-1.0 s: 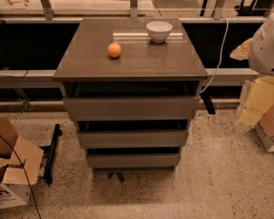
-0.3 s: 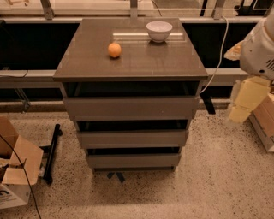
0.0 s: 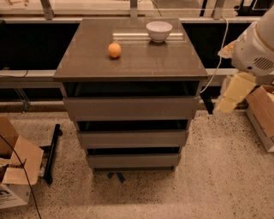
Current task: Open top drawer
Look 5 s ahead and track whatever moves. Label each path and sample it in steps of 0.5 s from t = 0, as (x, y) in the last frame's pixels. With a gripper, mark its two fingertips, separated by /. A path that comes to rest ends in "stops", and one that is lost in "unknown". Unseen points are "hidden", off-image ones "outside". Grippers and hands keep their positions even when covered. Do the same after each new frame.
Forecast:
robot gripper with yellow fingers: (220, 114)/(218, 54) (215, 116)/(215, 61) (197, 112)/(203, 64) (179, 110)/(190, 67) (177, 115)/(188, 75) (175, 120)/(186, 82) (172, 124)/(183, 89) (167, 122)/(178, 90) (164, 120)/(176, 92) (164, 115)/(174, 93) (167, 107)/(173, 95)

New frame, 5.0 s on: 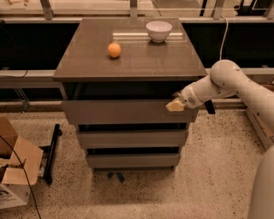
gray drawer: (131, 104) (131, 105) (131, 106) (131, 106) (131, 107) (131, 110) (131, 113) (131, 115) (131, 117) (131, 118) (131, 121)
robot gripper with yellow fingers: (167, 107)/(173, 95) (168, 108)/(170, 99) (168, 108)/(169, 100) (166, 113)/(171, 100) (164, 126)/(176, 99) (167, 132)/(180, 106) (169, 129)/(177, 112) (171, 131)/(177, 117) (170, 142)/(180, 118) (172, 144)/(184, 120) (174, 147)/(185, 126)

